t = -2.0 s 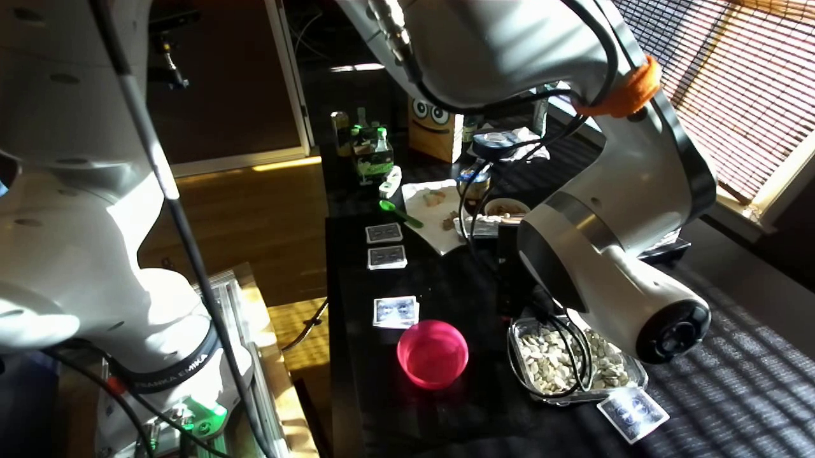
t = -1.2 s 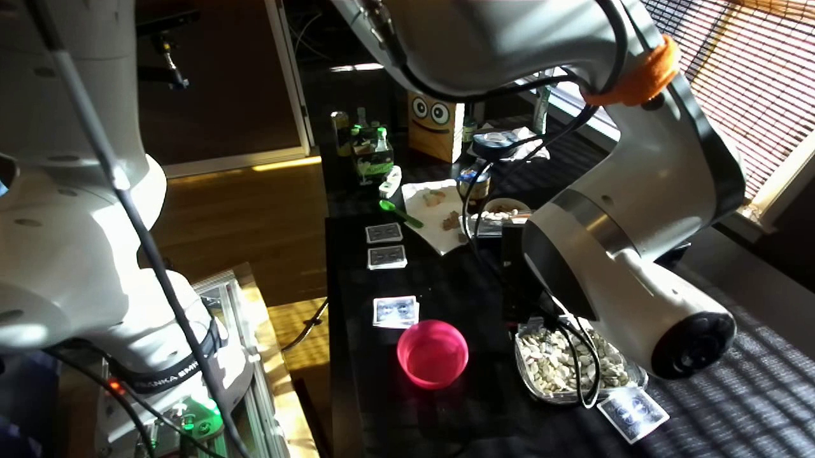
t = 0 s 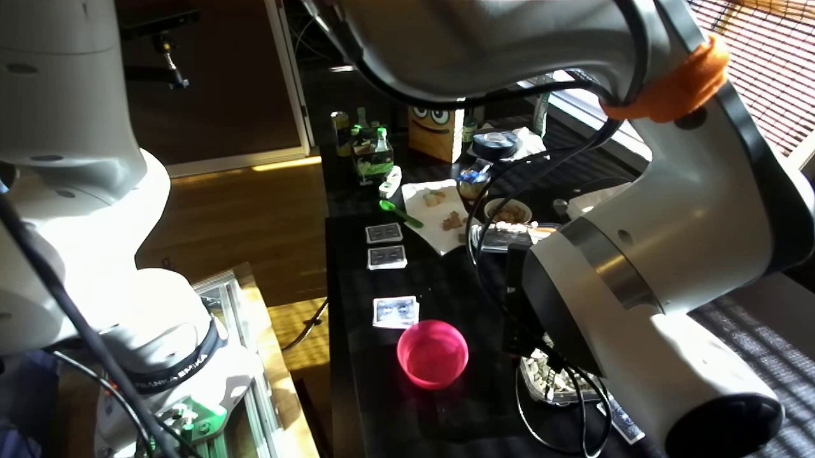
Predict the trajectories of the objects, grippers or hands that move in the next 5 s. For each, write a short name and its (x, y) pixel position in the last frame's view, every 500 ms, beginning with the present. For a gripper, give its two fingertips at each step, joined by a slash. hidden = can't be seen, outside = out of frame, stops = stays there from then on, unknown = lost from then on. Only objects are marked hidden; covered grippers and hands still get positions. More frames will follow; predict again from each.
clear plastic lid with label: (523, 238) (523, 238) (529, 243) (546, 257) (568, 275) (589, 294) (603, 312) hidden hidden hidden hidden
gripper: (545, 255)/(546, 252) (545, 255)/(546, 251) (550, 262)/(550, 258) (569, 279)/(570, 275) (594, 299)/(595, 295) (615, 322)/(616, 318) (635, 347)/(636, 342) (648, 366)/(649, 361) (670, 390)/(670, 384) (681, 400)/(681, 394) (684, 389)/(683, 383)

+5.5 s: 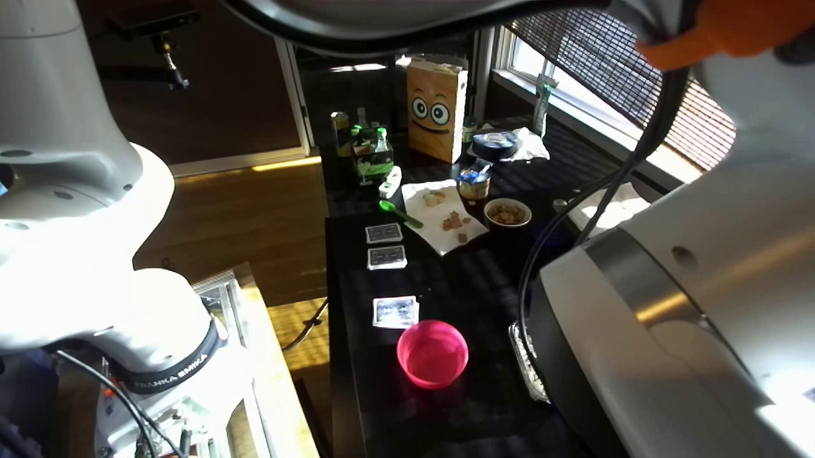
clear plastic lid with label: hidden hidden hidden hidden hidden (493, 271) (485, 269) (476, 271) (472, 281) (476, 286) (478, 288)
gripper: (671, 381)/(669, 375) (664, 371)/(662, 365) (661, 361)/(658, 355) (657, 348)/(653, 342) (602, 285)/(599, 280) (526, 262)/(524, 258) (496, 252)/(494, 248) (501, 269)/(500, 266) (507, 277)/(506, 274) (514, 283)/(509, 269) (526, 289)/(513, 251)

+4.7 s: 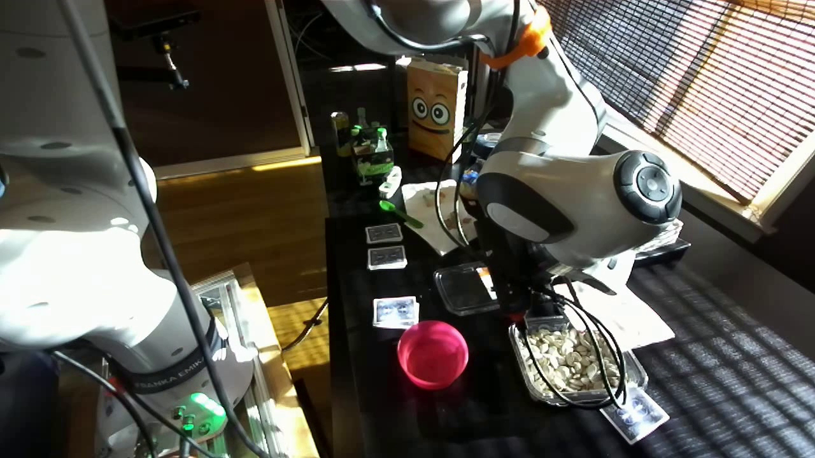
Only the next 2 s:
gripper: (518, 287)/(511, 265) (533, 287)/(516, 242) (551, 282)/(525, 236) (561, 288)/(526, 247) (561, 286)/(524, 247)

